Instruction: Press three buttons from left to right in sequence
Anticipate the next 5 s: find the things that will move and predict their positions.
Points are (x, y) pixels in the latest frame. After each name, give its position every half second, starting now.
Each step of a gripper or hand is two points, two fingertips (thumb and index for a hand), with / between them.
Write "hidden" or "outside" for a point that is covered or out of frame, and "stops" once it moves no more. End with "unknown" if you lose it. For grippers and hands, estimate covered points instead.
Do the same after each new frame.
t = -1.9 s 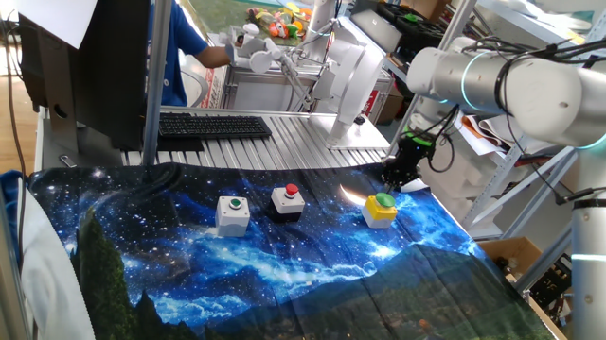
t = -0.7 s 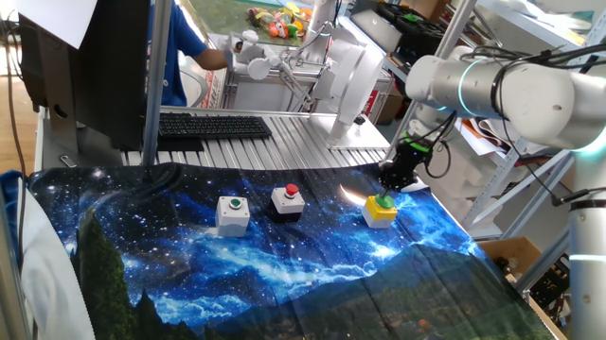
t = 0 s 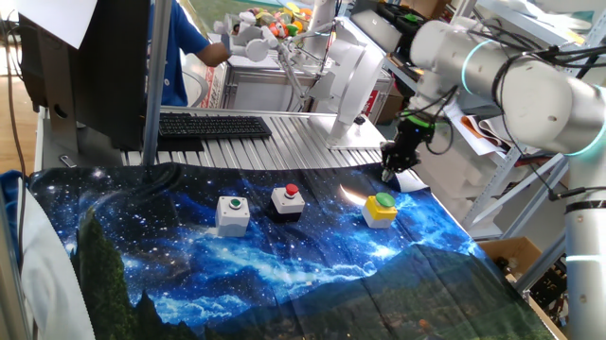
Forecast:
black robot gripper: (383, 180)/(387, 182) (375, 186)/(379, 187) (371, 185)/(375, 186) stops
operator's gloved hand: (232, 35)/(238, 30) (224, 35)/(230, 31) (222, 33)/(227, 28) (220, 33)/(225, 28) (220, 33)/(225, 28) (220, 33)/(225, 28) (220, 32)/(225, 27) (222, 33)/(228, 28) (234, 35)/(239, 30) (251, 35)/(256, 31) (259, 33)/(265, 29)

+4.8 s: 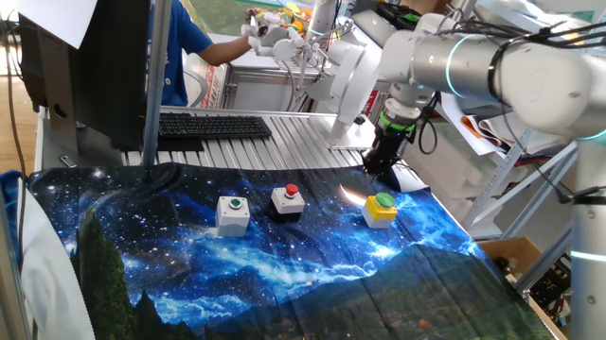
black robot gripper: (369, 183)/(373, 185) (369, 183)/(373, 184) (368, 182)/(372, 184) (345, 179)/(348, 180) (345, 179)/(348, 180) (330, 181)/(334, 182) (320, 181)/(323, 182) (316, 182)/(319, 183) (315, 181)/(319, 182) stops
operator's gloved hand: (259, 34)/(264, 29) (260, 33)/(266, 28) (258, 31)/(264, 26) (252, 29)/(257, 25) (240, 27)/(245, 23) (228, 26)/(234, 21) (221, 25)/(226, 20) (218, 25)/(224, 21) (219, 25)/(224, 20) (230, 27)/(236, 23) (250, 32)/(256, 27)

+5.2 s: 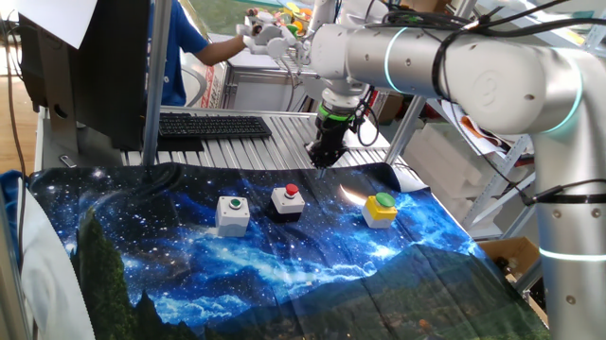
black robot gripper: (317, 177)/(322, 178) (308, 174)/(313, 175) (300, 172)/(304, 172) (294, 174)/(299, 175) (292, 182)/(297, 183) (289, 190)/(294, 191) (292, 183)/(296, 184) (296, 174)/(300, 175) (299, 165)/(303, 166) (295, 166)/(299, 167) (292, 168)/(295, 168)
operator's gloved hand: (254, 33)/(259, 28) (249, 30)/(255, 25) (245, 27)/(251, 23) (241, 28)/(247, 24) (240, 35)/(245, 31) (239, 42)/(244, 38) (239, 35)/(245, 31) (240, 27)/(245, 22) (241, 18)/(246, 13) stops

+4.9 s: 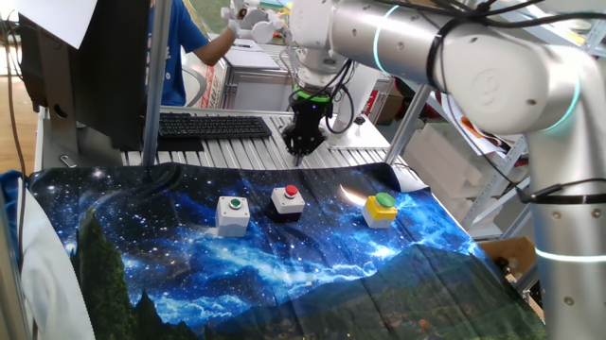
black robot gripper: (294, 166)/(298, 167) (280, 173)/(284, 174) (270, 185)/(274, 186) (271, 185)/(275, 186) (272, 186)/(277, 187) (272, 186)/(277, 187) (268, 184)/(272, 185) (253, 183)/(257, 184) (242, 187)/(246, 188) (237, 186)/(241, 187) (236, 189)/(241, 190)
operator's gloved hand: (239, 18)/(244, 13) (227, 21)/(233, 16) (222, 25)/(227, 21) (235, 28)/(241, 23) (248, 30)/(254, 26) (258, 30)/(264, 25) (255, 30)/(261, 25) (246, 29)/(252, 24) (241, 31)/(246, 26) (237, 32)/(243, 27) (237, 35)/(242, 30)

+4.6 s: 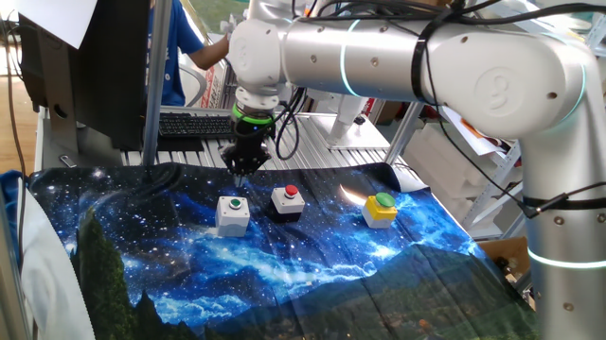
black robot gripper: (236, 186)/(241, 187) (236, 190)/(241, 191) (236, 193)/(241, 194) (235, 197)/(240, 198) (234, 201)/(239, 202) stops
operator's gloved hand: (237, 32)/(242, 27) (237, 35)/(242, 31) (237, 39)/(242, 34) (237, 42)/(242, 37) (237, 43)/(242, 39) (237, 44)/(243, 39) (238, 45)/(244, 40) (239, 45)/(244, 41) (238, 40)/(244, 35) stops

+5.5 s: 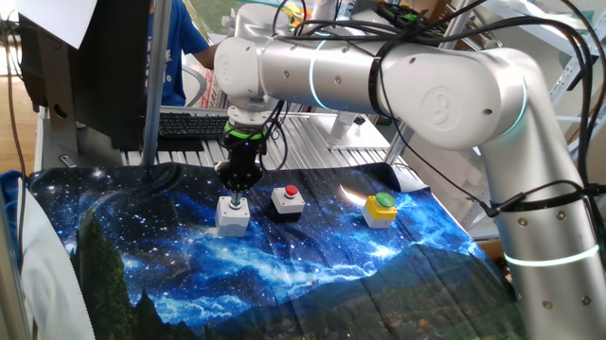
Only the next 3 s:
black robot gripper: (233, 204)/(238, 205) (233, 204)/(238, 205) (234, 201)/(239, 202) (236, 195)/(241, 196) (239, 192)/(244, 193) stops

